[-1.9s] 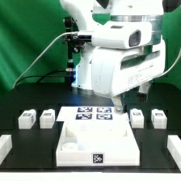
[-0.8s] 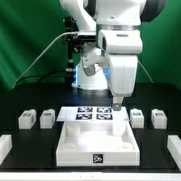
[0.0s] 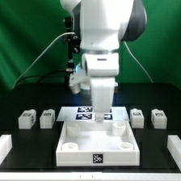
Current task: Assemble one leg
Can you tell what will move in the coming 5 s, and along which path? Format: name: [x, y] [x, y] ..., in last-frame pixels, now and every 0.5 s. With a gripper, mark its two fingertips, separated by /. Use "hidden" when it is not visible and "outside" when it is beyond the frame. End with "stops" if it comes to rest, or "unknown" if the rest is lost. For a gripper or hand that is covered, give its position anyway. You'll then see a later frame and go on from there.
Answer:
white square tabletop: [97, 142] [97, 142] [98, 142] [99, 142] [119, 150] [131, 154] [136, 156] stops
robot gripper: [100, 123]/[101, 110] [97, 130]/[98, 118] [95, 131]/[96, 125] [95, 130]/[96, 127] [113, 136]/[113, 133] [124, 140]/[123, 137] [129, 143]/[128, 137] [129, 147]/[127, 134] [129, 149]/[126, 132] [138, 138]/[145, 123] [148, 128]/[167, 119]

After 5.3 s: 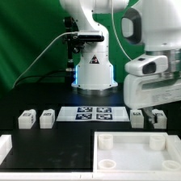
white table leg with tags: [159, 119] [159, 119] [159, 119] [159, 119] [159, 119] [159, 119] [160, 119] [160, 109] [162, 91] [166, 88] [166, 97]
robot gripper: [154, 123]/[179, 119] [155, 123]/[179, 121] [147, 113]/[176, 112] [153, 116]/[179, 116] [149, 119]/[176, 118] [150, 119]/[172, 119] [154, 120]/[168, 120] [154, 110]/[169, 110] [157, 87]/[174, 86] [158, 76]/[178, 73] [155, 79]/[179, 76]

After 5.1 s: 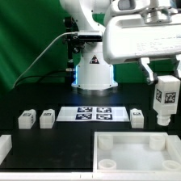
white table leg with tags: [166, 99] [169, 113] [172, 127] [174, 139] [172, 143] [172, 146] stops
robot gripper: [154, 80]/[179, 77] [157, 94]/[179, 91] [161, 108]/[179, 105] [163, 119]/[179, 117] [160, 123]/[179, 120] [160, 127]/[179, 124] [156, 127]/[179, 123] [149, 128]/[179, 122] [150, 128]/[179, 122] [151, 129]/[179, 123] [154, 137]/[179, 128]

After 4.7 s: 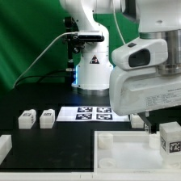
robot gripper: [152, 133]/[179, 125] [154, 139]/[179, 131] [163, 138]/[179, 134] [166, 136]/[179, 136] [168, 134]/[179, 138] [169, 131]/[179, 140] [165, 129]/[179, 144] [155, 134]/[179, 139] [155, 138]/[179, 137] [162, 137]/[179, 140] [170, 134]/[176, 145]

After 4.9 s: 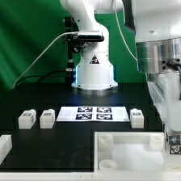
robot gripper: [171, 135]/[175, 145] [165, 132]/[179, 148] [161, 135]/[179, 143] [156, 138]/[179, 138] [161, 137]/[179, 139] [168, 135]/[177, 143] [160, 135]/[179, 144] [152, 137]/[179, 141] [150, 139]/[179, 138] [157, 138]/[179, 139] [163, 136]/[179, 143]

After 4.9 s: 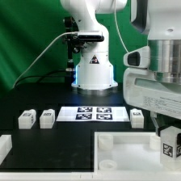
robot gripper: [161, 136]/[179, 143] [171, 137]/[175, 145] [164, 138]/[179, 148] [157, 140]/[179, 147] [157, 141]/[179, 145] [164, 140]/[179, 148] [168, 138]/[177, 154] [165, 138]/[179, 155] [154, 140]/[179, 149] [150, 142]/[179, 144] [162, 141]/[177, 147]

